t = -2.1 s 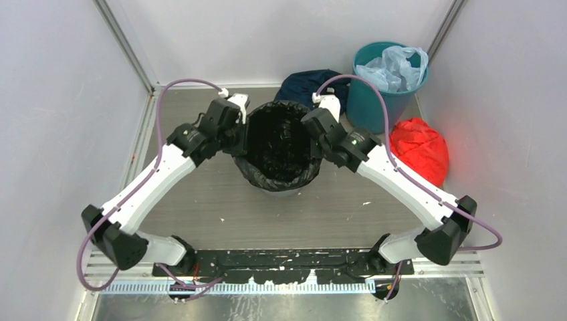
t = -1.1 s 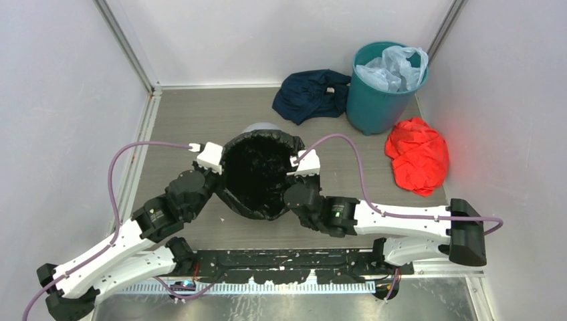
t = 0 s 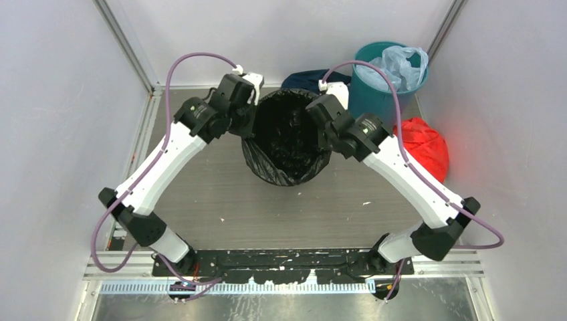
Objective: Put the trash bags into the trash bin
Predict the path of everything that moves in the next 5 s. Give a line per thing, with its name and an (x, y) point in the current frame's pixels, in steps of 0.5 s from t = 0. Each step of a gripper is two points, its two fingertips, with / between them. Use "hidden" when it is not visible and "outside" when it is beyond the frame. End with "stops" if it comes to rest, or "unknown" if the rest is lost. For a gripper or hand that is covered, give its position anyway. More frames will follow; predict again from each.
grey bin with black liner: (286, 137) (280, 149) (278, 147) (278, 150) (278, 154) stops
robot's left gripper: (253, 129)/(256, 130) (250, 136)/(254, 137) (250, 129)/(266, 132) (241, 127)/(257, 130) (248, 137)/(264, 138) (238, 139)/(262, 142) (225, 129)/(252, 133) (219, 149)/(224, 149) (231, 172)/(233, 172) (241, 174)/(242, 173) (242, 178)/(243, 178)
robot's right gripper: (325, 138)/(328, 138) (314, 148)/(318, 148) (298, 147)/(319, 148) (291, 137)/(313, 138) (291, 148)/(315, 148) (288, 148)/(316, 147) (300, 139)/(329, 140) (342, 154)/(349, 156) (322, 169)/(325, 171) (314, 178)/(315, 178) (313, 180)/(314, 181)

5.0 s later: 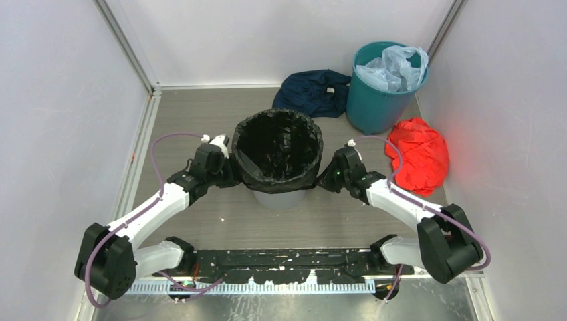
grey bin with black liner: (278, 157) (278, 157) (277, 157) (279, 157) (282, 156) (285, 156) (294, 156) (312, 143) (313, 130) (327, 124) (307, 128)
robot's left gripper: (241, 178)/(243, 177) (220, 176)/(238, 173) (214, 173)/(236, 169) (210, 154)/(236, 152) (212, 156)/(239, 154) (208, 154)/(235, 153) (205, 155)/(232, 154) (218, 151)/(244, 151) stops
robot's right gripper: (315, 181)/(316, 182) (332, 149)/(343, 153) (283, 158)/(300, 151) (260, 179)/(274, 166) (255, 182)/(266, 169) (259, 179)/(263, 173) (255, 180)/(270, 163) (305, 113)/(331, 108) (302, 127)/(315, 124) (289, 132)/(295, 131) (287, 148)/(291, 146)

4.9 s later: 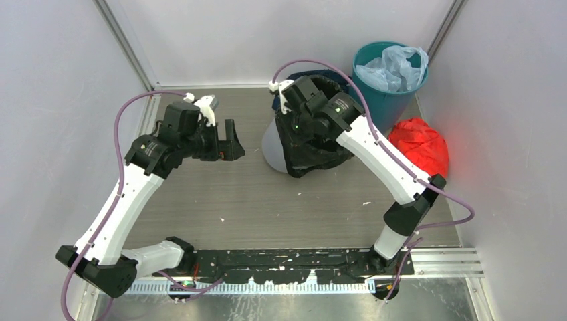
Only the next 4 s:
grey bin with black liner: (310, 128) (287, 133) (266, 137) (264, 138) (264, 138) (264, 138) (264, 138) (277, 137) (283, 136)
robot's left gripper: (218, 151)/(244, 152) (214, 153)/(241, 154) (212, 153)/(238, 154) (205, 152)/(233, 152) (192, 144)/(222, 143) (185, 151)/(212, 144) (208, 154)/(230, 145) (223, 152)/(244, 145) (220, 148)/(244, 143)
robot's right gripper: (286, 143)/(291, 140) (285, 173)/(291, 165) (281, 168)/(296, 148) (266, 146)/(291, 125) (294, 108)/(325, 103) (333, 122)/(361, 127) (333, 147)/(358, 154) (334, 151)/(359, 158) (340, 150)/(366, 158)

